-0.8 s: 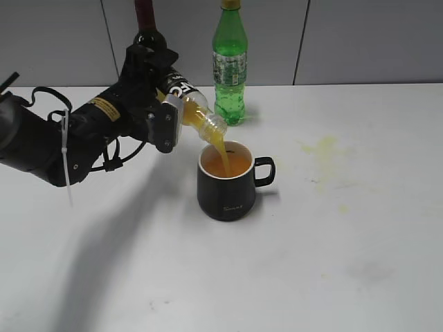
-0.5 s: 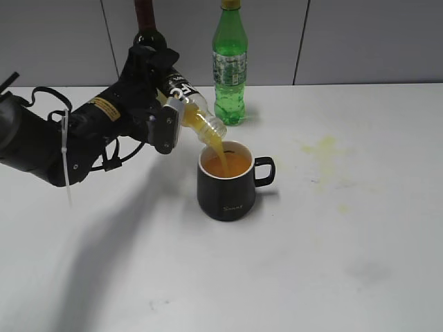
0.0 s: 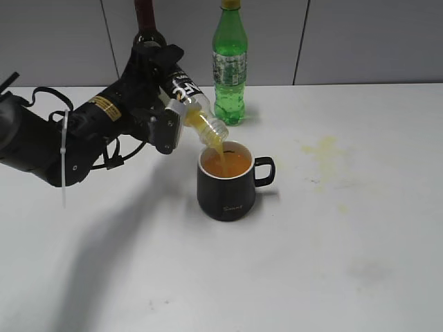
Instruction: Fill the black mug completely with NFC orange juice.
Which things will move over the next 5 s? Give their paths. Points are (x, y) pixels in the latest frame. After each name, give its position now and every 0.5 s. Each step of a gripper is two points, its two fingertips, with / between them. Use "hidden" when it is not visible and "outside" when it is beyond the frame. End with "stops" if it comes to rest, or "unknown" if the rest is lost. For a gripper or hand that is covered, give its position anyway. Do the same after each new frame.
clear NFC juice bottle: (179, 91) (179, 89) (180, 87) (180, 84) (166, 76) (146, 73) (105, 91) (91, 98) (96, 98) stops
robot's left gripper: (177, 51)/(173, 74) (181, 51)/(175, 72) (182, 47)/(175, 68) (182, 42)/(175, 63) (169, 46)/(177, 74) (140, 79)/(165, 91) (92, 104)/(117, 107) (97, 110)/(124, 114) (96, 110)/(128, 113) (90, 120)/(122, 123) (69, 136)/(105, 141)

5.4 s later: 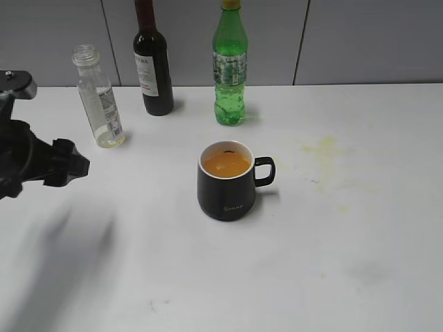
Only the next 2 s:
robot's left gripper: (47, 158)/(85, 164) outside outside outside outside

